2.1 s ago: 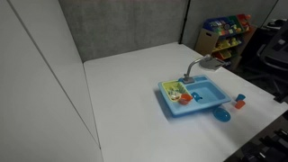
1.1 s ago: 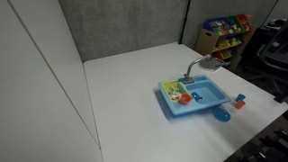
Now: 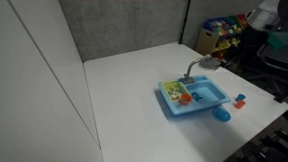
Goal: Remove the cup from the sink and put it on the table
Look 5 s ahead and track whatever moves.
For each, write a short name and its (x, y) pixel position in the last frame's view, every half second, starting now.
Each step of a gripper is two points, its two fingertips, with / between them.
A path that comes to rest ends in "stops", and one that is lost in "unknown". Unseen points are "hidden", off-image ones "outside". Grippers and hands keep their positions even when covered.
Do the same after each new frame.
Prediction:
gripper: (234, 64)/(222, 67) (223, 68)/(212, 72) (223, 69)/(212, 73) (224, 73)/(212, 77) (216, 80)/(206, 85) (207, 82)/(199, 90) (209, 82)/(202, 90) (213, 84)/(205, 89) (212, 85)/(203, 89) (208, 85)/(198, 86) (206, 89)/(198, 88)

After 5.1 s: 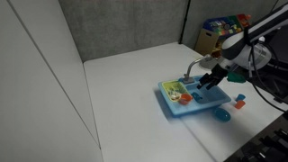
gripper: (207, 90)/(198, 89) (207, 93)/(199, 92) (207, 94)/(198, 93) (202, 94)/(195, 93) (199, 94)/(194, 93) (199, 96)/(195, 94) (196, 96)/(192, 95) (193, 96)/(190, 95) (195, 94)/(193, 93) (195, 93)/(194, 93) (195, 92)/(195, 92)

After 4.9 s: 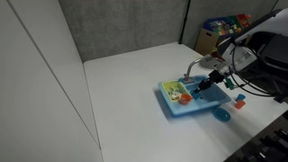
blue cup with handle: (195, 94) (198, 90) (206, 87) (215, 83) (224, 80) (233, 79) (239, 80) (240, 84) (236, 88) (232, 90) (231, 90)
gripper: (195, 93)/(195, 93) (198, 88)/(197, 88) (205, 86)/(204, 86) (214, 82)/(213, 82) (223, 79)/(222, 79) (232, 78)/(232, 78) (237, 78)/(237, 78) (238, 82)/(238, 82) (233, 86)/(232, 86) (229, 89)/(229, 89) (228, 88)/(223, 88)

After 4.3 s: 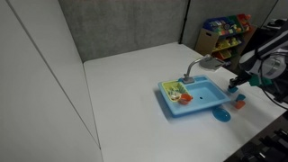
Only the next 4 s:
gripper: (230, 88)/(230, 88) (229, 89)/(225, 89) (229, 85)/(220, 85) (232, 81)/(223, 82) (233, 76)/(222, 77) (232, 70)/(221, 72) (240, 63)/(227, 66) (257, 53)/(243, 57) (274, 41)/(258, 45)

